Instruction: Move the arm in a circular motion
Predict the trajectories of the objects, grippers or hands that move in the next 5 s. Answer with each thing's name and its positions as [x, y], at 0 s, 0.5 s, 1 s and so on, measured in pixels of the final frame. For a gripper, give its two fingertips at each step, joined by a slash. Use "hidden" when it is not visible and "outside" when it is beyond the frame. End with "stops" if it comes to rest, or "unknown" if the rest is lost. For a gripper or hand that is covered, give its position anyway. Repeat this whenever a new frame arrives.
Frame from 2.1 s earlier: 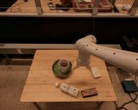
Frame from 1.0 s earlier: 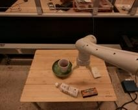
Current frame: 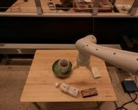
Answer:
robot's right gripper: [88, 71]/[72, 71] [94, 78]/[76, 79] [109, 77]/[90, 75] [114, 71]/[96, 68] [112, 69]/[95, 65] [98, 54]/[84, 52] [83, 51]/[70, 51] [79, 65]/[64, 69] [94, 71]/[79, 76] [103, 62]/[88, 64] [92, 50]/[78, 53]

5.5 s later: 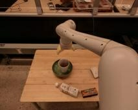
robot's right gripper: [72, 51]/[59, 54] [65, 61]/[50, 69] [85, 76]/[70, 83] [109, 70]/[93, 72] [91, 53]/[78, 54] [69, 48]/[55, 50] [63, 59]/[49, 66] [99, 82]/[83, 89] [127, 90]/[108, 92] [101, 61]/[86, 62] [76, 47]/[63, 48]

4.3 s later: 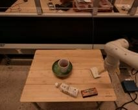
robot's right gripper: [116, 74]/[99, 75] [85, 50]/[71, 51] [65, 46]/[51, 49] [63, 55]/[49, 61] [90, 77]/[75, 83] [109, 85]/[92, 87] [99, 63]/[84, 63] [80, 50]/[67, 50] [65, 48]/[53, 51] [68, 58]/[55, 66] [91, 86]/[77, 96]

